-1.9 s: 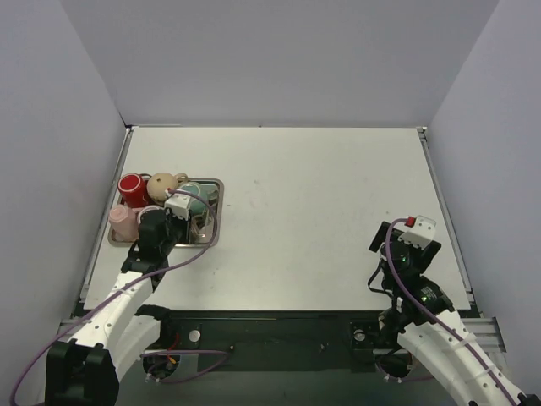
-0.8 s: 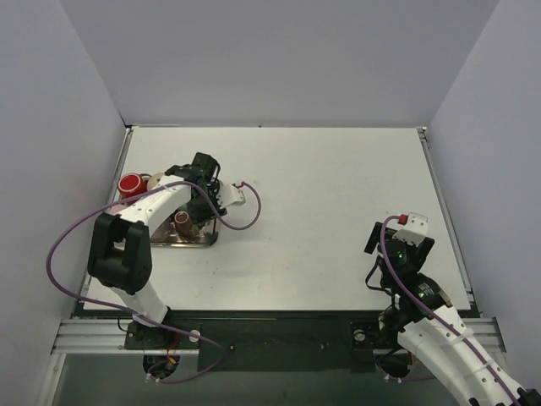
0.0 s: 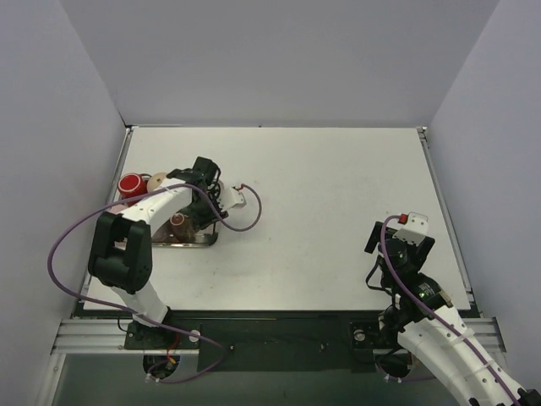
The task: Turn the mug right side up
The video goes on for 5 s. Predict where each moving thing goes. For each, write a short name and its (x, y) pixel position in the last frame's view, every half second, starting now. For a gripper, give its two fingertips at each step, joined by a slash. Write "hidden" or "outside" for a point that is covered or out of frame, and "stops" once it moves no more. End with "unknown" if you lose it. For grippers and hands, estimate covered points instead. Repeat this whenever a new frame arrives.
small brown mug: (181, 226) (180, 226) (181, 227) (195, 213) (225, 199) (234, 198) (310, 187) (363, 213) (373, 222) stops
robot's left gripper: (200, 219)/(204, 230) (189, 216)/(194, 227) (194, 226)/(196, 231) (206, 215)/(207, 216) (236, 183)/(237, 184) (246, 179)/(246, 181) (226, 166)/(244, 183) (176, 189)/(196, 208) (182, 191)/(199, 212) (209, 171)/(220, 190) (208, 187)/(212, 195)
robot's right gripper: (377, 235)/(406, 243) (377, 235)/(406, 243) (377, 235)/(406, 243) (360, 234)/(390, 239) (256, 216)/(278, 207) (232, 202)/(239, 198) (286, 189)/(287, 189) (359, 222)/(360, 222) (354, 224)/(366, 225) (348, 213)/(378, 216) (346, 216)/(376, 218)

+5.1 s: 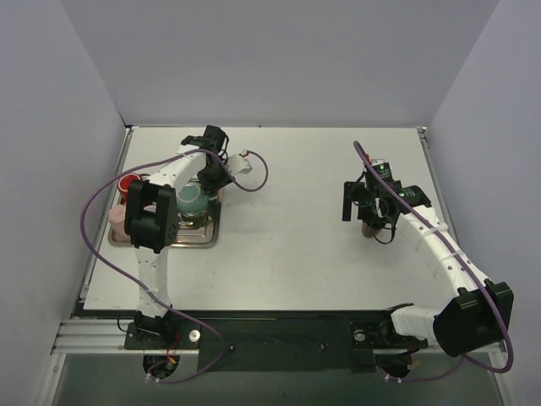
green mug: (193, 200) (197, 200) (223, 184) (245, 190) (300, 201) (331, 217) (336, 221) (336, 221) (336, 221) hidden hidden
mauve mug with black handle: hidden hidden (155, 223) (155, 223) (155, 223) (155, 223) (155, 223) (157, 224) (183, 214) (232, 197) (262, 204)
robot's left gripper: (208, 188)/(212, 196) (212, 188)/(214, 192) (230, 158)/(234, 162) (248, 161)/(251, 164) (215, 146)/(237, 162) (175, 189)/(192, 211) (165, 195)/(177, 215) (167, 209)/(170, 217) (189, 193)/(191, 195) (243, 174)/(245, 177) (236, 160)/(252, 176)
robot's right gripper: (347, 216)/(376, 217) (346, 216)/(377, 217) (266, 207)/(289, 201) (238, 188)/(247, 185) (276, 198)/(277, 198) (315, 222)/(316, 222) (315, 220)/(320, 221) (309, 212)/(329, 214) (303, 207)/(329, 205) (237, 207)/(257, 201) (249, 205)/(250, 205)

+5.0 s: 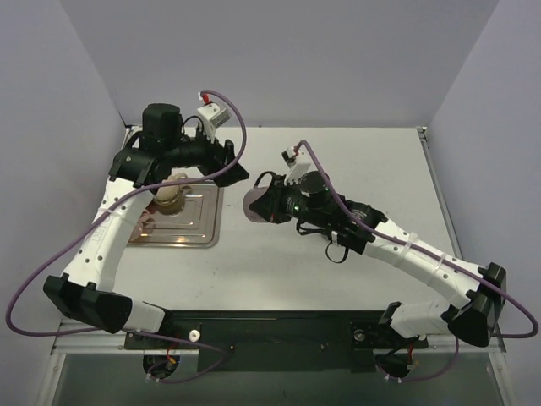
mauve mug with black handle: (264, 205) (291, 220) (294, 221) (294, 221) (294, 221) (294, 221) (294, 221) (294, 221) (294, 221) (294, 221) hidden
pink mug: (124, 222) (124, 222) (124, 222) (124, 222) (127, 222) (160, 213) (220, 195) hidden hidden (290, 254) (292, 255)
robot's left gripper: (232, 158)/(249, 175) (143, 183)/(164, 203) (136, 195)/(151, 214) (133, 210)/(142, 228) (139, 218)/(140, 220) (159, 176)/(163, 180) (224, 171)/(226, 174) (236, 177)/(238, 181) (180, 165)/(203, 184) (159, 174)/(181, 192) (170, 155)/(187, 174)
robot's right gripper: (252, 205)/(252, 205) (276, 222)/(277, 222) (273, 225)/(287, 223) (273, 211)/(297, 208) (277, 211)/(302, 207) (266, 212)/(294, 202) (235, 211)/(257, 199) (239, 201)/(240, 200) (269, 245)/(269, 245) (276, 259)/(281, 257) (269, 244)/(299, 232)

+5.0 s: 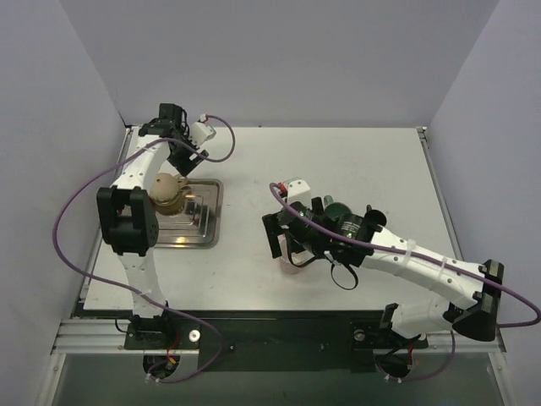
round beige mug: (165, 189) (165, 189) (180, 181) (218, 176) (255, 196) hidden (337, 261) stops
red mug: hidden (134, 190) (134, 190) (134, 190) (134, 190) (134, 190) (134, 190) (134, 190) (134, 190) (136, 190) (163, 187)
robot's left gripper: (171, 155)/(188, 173) (176, 172)/(184, 181) (184, 176)/(187, 179) (240, 149)/(242, 153) (261, 165)/(263, 169) (194, 149)/(217, 171) (141, 164)/(163, 183) (137, 164)/(156, 182) (140, 172)/(153, 185) (143, 190)/(144, 191) (162, 163)/(164, 165)
robot's right gripper: (272, 241)/(301, 230) (291, 235)/(321, 225) (295, 233)/(326, 224) (256, 212)/(280, 200) (244, 203)/(245, 202) (311, 230)/(312, 230) (321, 269)/(322, 269) (310, 264)/(328, 262) (321, 248)/(346, 246) (328, 247)/(354, 246) (327, 230)/(355, 226)

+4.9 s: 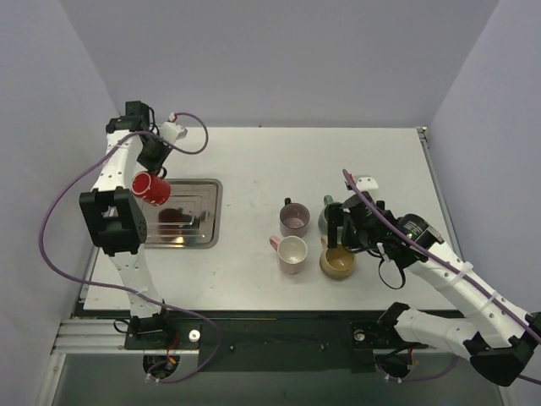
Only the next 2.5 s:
red mug: (151, 188) (229, 179) (250, 188) hidden (381, 266) (381, 266)
robot's left gripper: (156, 172)/(159, 173) (236, 154)/(237, 157) (255, 159)/(256, 163) (194, 162)/(219, 182) (170, 194)/(196, 208) (169, 205)/(196, 208)
robot's right gripper: (329, 236)/(356, 233) (245, 211)/(272, 198) (241, 192)/(241, 192) (352, 226)/(353, 226) (366, 264)/(366, 265) (367, 226)/(396, 234)

